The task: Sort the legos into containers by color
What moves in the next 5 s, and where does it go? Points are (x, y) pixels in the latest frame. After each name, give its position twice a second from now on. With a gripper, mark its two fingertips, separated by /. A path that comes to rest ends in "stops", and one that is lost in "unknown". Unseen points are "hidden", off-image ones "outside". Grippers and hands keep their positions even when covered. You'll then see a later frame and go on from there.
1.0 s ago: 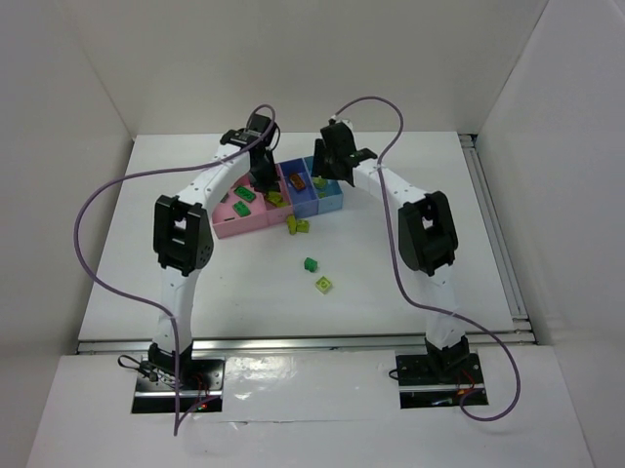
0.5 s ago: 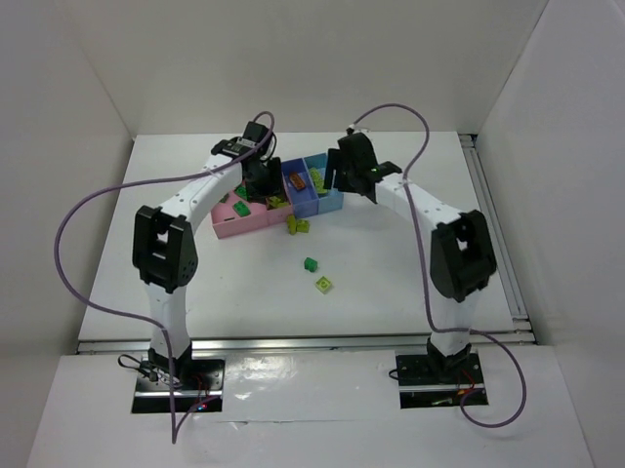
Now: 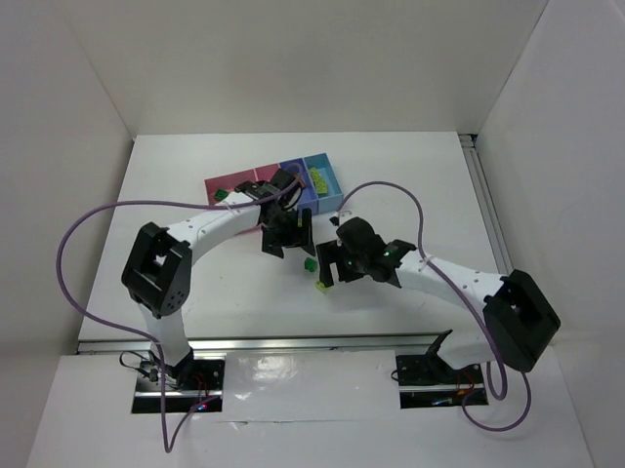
dark green square lego: (311, 264) (311, 264) (310, 264) (307, 256) (251, 196) hidden (222, 214) (223, 214) (222, 212) (222, 212) hidden
light lime square lego: (323, 285) (323, 285) hidden hidden hidden hidden (322, 185) hidden hidden hidden (321, 185)
robot's left gripper: (284, 256)/(309, 253) (299, 267)/(320, 261) (311, 271)/(315, 269) (307, 262)/(311, 260) (260, 198)/(264, 196) (226, 203)/(244, 195) (246, 208)/(264, 205) (256, 225)/(275, 224) (255, 230)/(275, 228) (262, 232)/(287, 228) (283, 231)/(291, 230)
robot's right gripper: (321, 277)/(348, 269) (315, 283)/(339, 273) (317, 284)/(332, 278) (331, 272)/(341, 268) (333, 203)/(344, 202) (321, 175)/(337, 176) (330, 194)/(341, 194) (300, 232)/(319, 226) (296, 227)/(312, 221) (312, 233)/(326, 229) (322, 231)/(336, 228)

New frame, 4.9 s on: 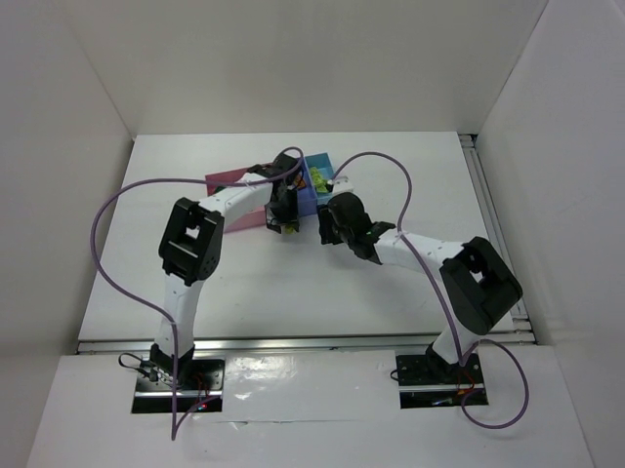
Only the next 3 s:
olive green long lego: (289, 225) (283, 211) (275, 196) stops
robot's left gripper: (280, 231)/(293, 230) (283, 228)/(283, 228) (268, 187)/(269, 187) (253, 182)/(272, 178) (188, 188)/(207, 176) (195, 195)/(214, 184) (197, 202)/(216, 191)
robot's right gripper: (321, 230)/(335, 227) (321, 227)/(335, 223) (315, 210)/(330, 207) (292, 190)/(306, 186) (263, 180)/(287, 174) (294, 172)/(326, 169) (376, 232)/(407, 241)

